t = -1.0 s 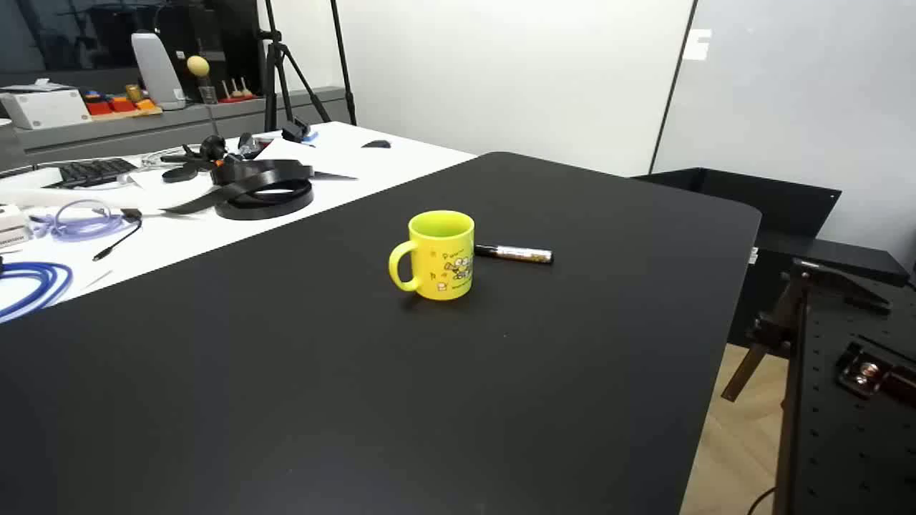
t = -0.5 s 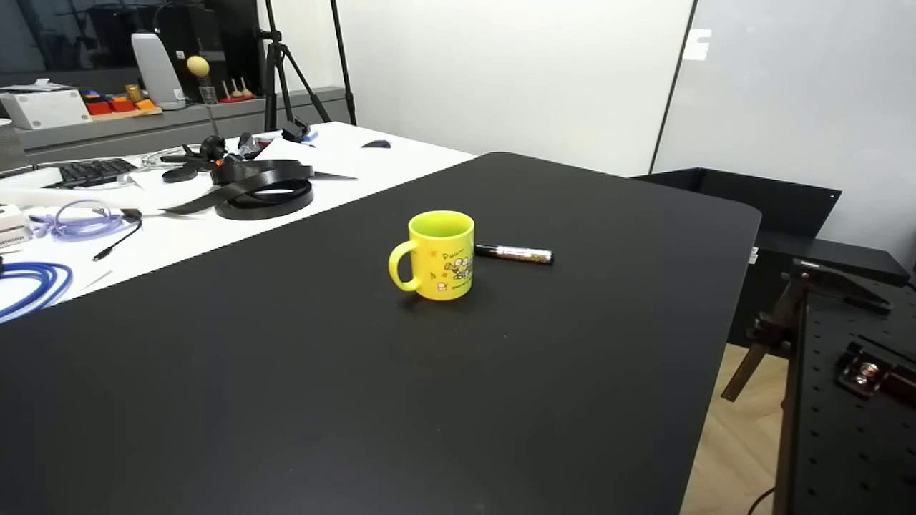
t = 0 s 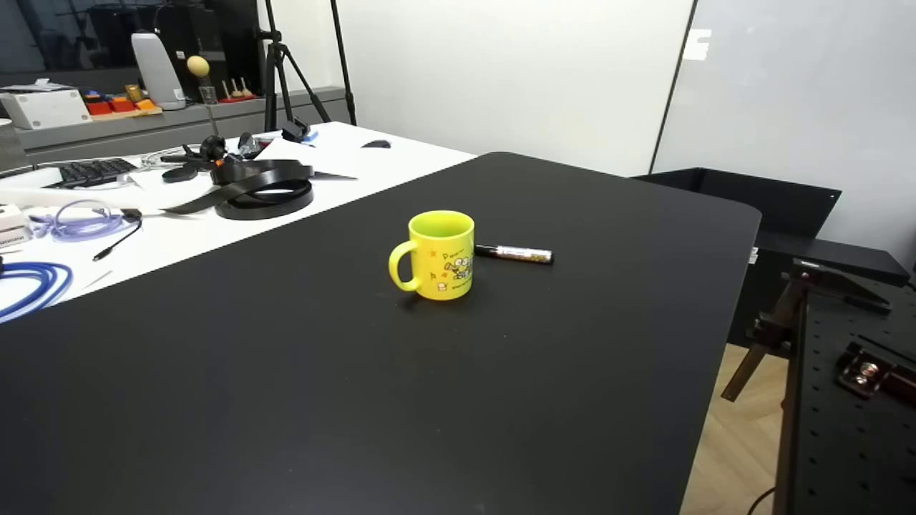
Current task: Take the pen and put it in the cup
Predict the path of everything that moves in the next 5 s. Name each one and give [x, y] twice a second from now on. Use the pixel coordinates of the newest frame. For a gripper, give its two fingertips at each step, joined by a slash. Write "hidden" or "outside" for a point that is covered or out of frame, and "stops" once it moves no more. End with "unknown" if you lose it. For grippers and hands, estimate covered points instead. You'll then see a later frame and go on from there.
black and white marker pen: [510, 253] [510, 253] [510, 253] [510, 253] [510, 253] [510, 253] [510, 253] [510, 253] [509, 251] [509, 241] [514, 208]
gripper: outside [561, 20]/[538, 25] [522, 95]/[502, 111] [518, 113]/[502, 132] [518, 164]/[505, 187] [530, 200]/[518, 225] [541, 221]/[530, 247] [535, 227]/[525, 254] [528, 241]/[521, 260] [522, 245]/[519, 251] [522, 213]/[520, 219]

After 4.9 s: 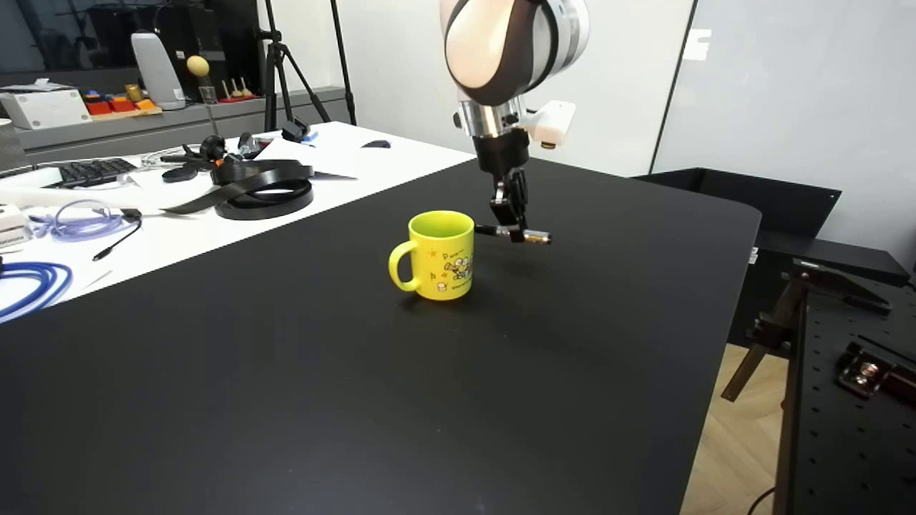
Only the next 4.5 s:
black and white marker pen: [508, 233] [528, 138] [520, 133] [503, 151] [498, 162] [490, 167] [483, 171] [481, 181] [480, 204] [462, 217]
gripper: [521, 233]/[519, 239] [536, 137]/[535, 143] [536, 99]/[536, 104] [508, 146]/[509, 152] [507, 164]/[508, 169] [501, 166]/[502, 171] [487, 168]/[488, 173] [491, 180]/[492, 184] [495, 200]/[496, 204] [482, 198]/[486, 209]

